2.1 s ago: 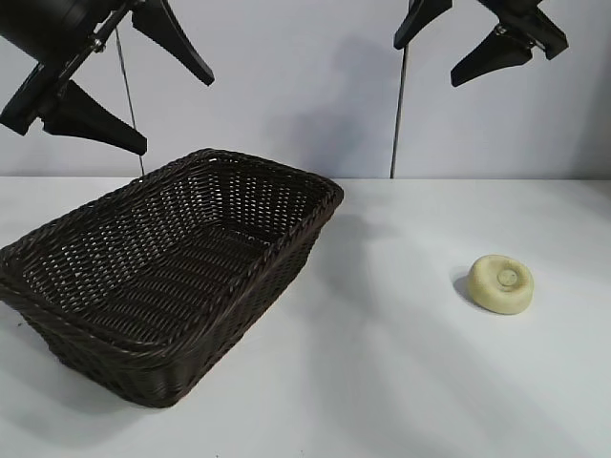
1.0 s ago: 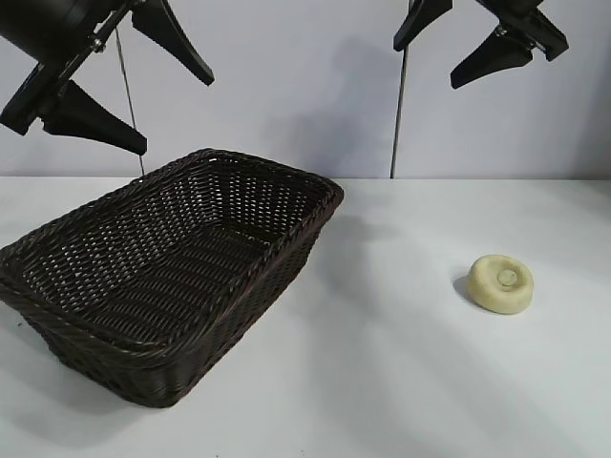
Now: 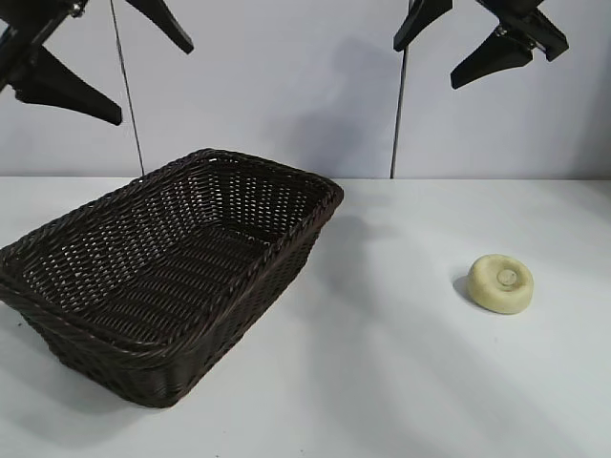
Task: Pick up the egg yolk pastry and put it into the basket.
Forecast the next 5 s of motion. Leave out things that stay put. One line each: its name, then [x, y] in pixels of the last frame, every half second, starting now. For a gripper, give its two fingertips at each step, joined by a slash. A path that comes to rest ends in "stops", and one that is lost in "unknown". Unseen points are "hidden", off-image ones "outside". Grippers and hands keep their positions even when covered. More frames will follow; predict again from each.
dark wicker basket: [169, 272] [169, 272] [169, 272] [169, 272] [169, 272] [169, 272] [169, 272] [200, 278] [183, 278] [211, 259] [239, 241]
left gripper: [191, 51]/[119, 120] [83, 106]/[5, 165] [49, 236]/[0, 301] [85, 262]/[6, 340] [112, 265]/[22, 345] [123, 290]/[42, 366] [111, 322]/[61, 365] [93, 334]/[77, 358] [69, 325]/[53, 351] [93, 287]/[76, 307] [117, 249]/[98, 263]

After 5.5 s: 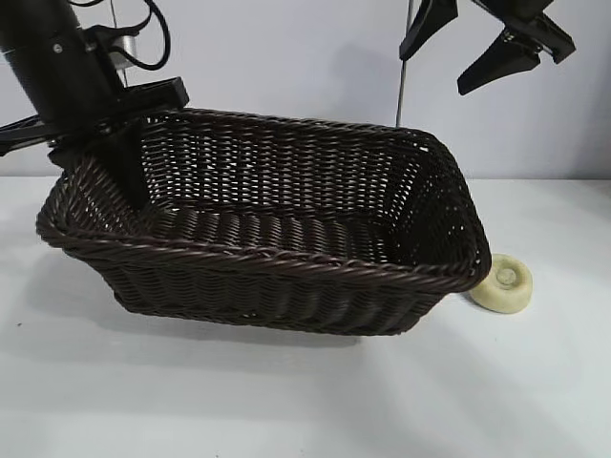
dark wicker basket: [267, 221] [268, 220] [262, 239] [266, 257] stops
left gripper: [142, 209]/[121, 218] [153, 211]/[132, 219] [152, 234]/[130, 242] [158, 253]/[134, 259] [168, 250]/[125, 257] [173, 222]/[110, 234] [157, 168]/[96, 186] [140, 84]/[74, 112] [167, 90]/[105, 135] [182, 62]/[125, 115] [188, 71]/[132, 123]

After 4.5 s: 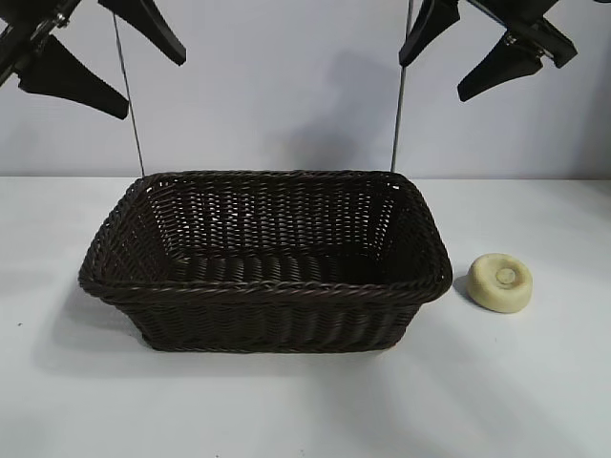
pale yellow egg yolk pastry: [500, 283] [500, 283] [500, 283] [500, 283] [500, 283] [500, 283] [496, 287] [496, 256] [496, 220] [481, 152] [458, 101]
left gripper: [182, 62]/[125, 115] [188, 69]/[131, 122] [198, 93]/[141, 142] stops
right gripper: [402, 65]/[460, 98] [402, 67]/[460, 101] [423, 79]/[484, 114] [485, 108]/[550, 139] [505, 148]/[572, 175] [477, 208]/[541, 239] [449, 254]/[512, 282] [464, 239]/[508, 255] [489, 214]/[509, 214] [478, 148]/[493, 148] [454, 94]/[469, 96]

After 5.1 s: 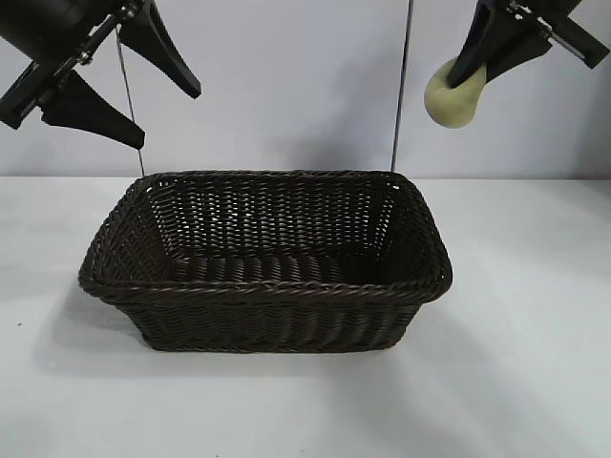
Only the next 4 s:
pale yellow egg yolk pastry: [454, 93] [391, 104] [320, 172] [295, 235] [290, 277] stops
right gripper: [451, 86]/[465, 88] [386, 96]/[401, 99] [316, 167]/[332, 167] [287, 216]/[321, 220] [273, 230]/[336, 244] [314, 144]/[374, 165] [388, 65]/[449, 91] [408, 99]/[470, 125] [429, 104]/[489, 135]

